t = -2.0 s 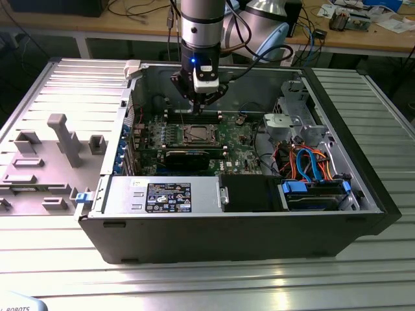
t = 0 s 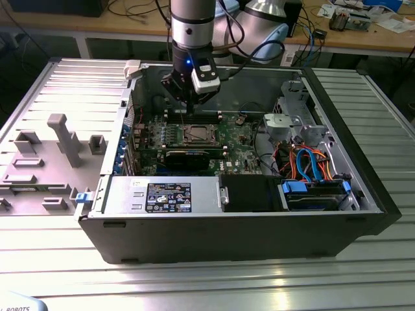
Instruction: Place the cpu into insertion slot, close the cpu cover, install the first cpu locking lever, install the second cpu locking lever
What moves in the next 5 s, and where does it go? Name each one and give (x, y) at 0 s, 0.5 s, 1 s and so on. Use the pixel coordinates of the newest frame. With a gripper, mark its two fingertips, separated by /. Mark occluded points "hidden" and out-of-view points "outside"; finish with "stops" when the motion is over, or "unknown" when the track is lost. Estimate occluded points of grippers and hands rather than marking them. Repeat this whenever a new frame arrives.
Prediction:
gripper: (191, 114)/(191, 114) (191, 114)/(191, 114) (188, 115)/(187, 115) (187, 115)/(187, 115) (188, 115)/(187, 115) (190, 115)/(190, 115) (190, 115)/(190, 115) (189, 115)/(189, 115) (184, 114)/(184, 115) (177, 114)/(176, 114) (174, 114)/(174, 114)

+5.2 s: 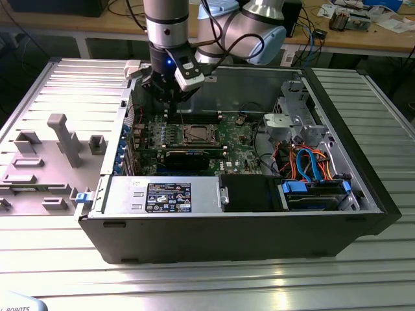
metal CPU locking lever: (181, 114) (181, 114) (181, 114) (183, 115) (192, 117) (195, 119) stops
gripper: (174, 114)/(174, 114) (174, 111)/(174, 111) (174, 110)/(174, 110) (177, 109)/(177, 109) (183, 109)/(183, 109) (186, 110)/(186, 110) (186, 110)/(186, 110) (187, 112)/(187, 112) (188, 114)/(188, 114) stops

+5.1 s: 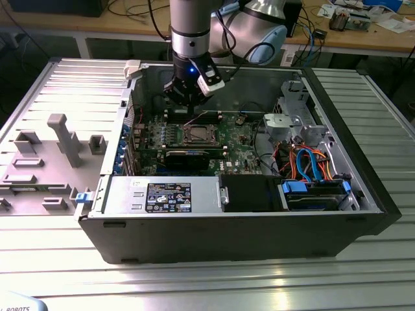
gripper: (191, 116)/(191, 116) (192, 116)/(192, 116) (193, 116)/(192, 116) (194, 116)/(194, 116) (196, 117)/(196, 117) (197, 117)/(197, 117) (200, 117)/(200, 117) (202, 118)/(202, 118) (204, 118)/(204, 118) stops

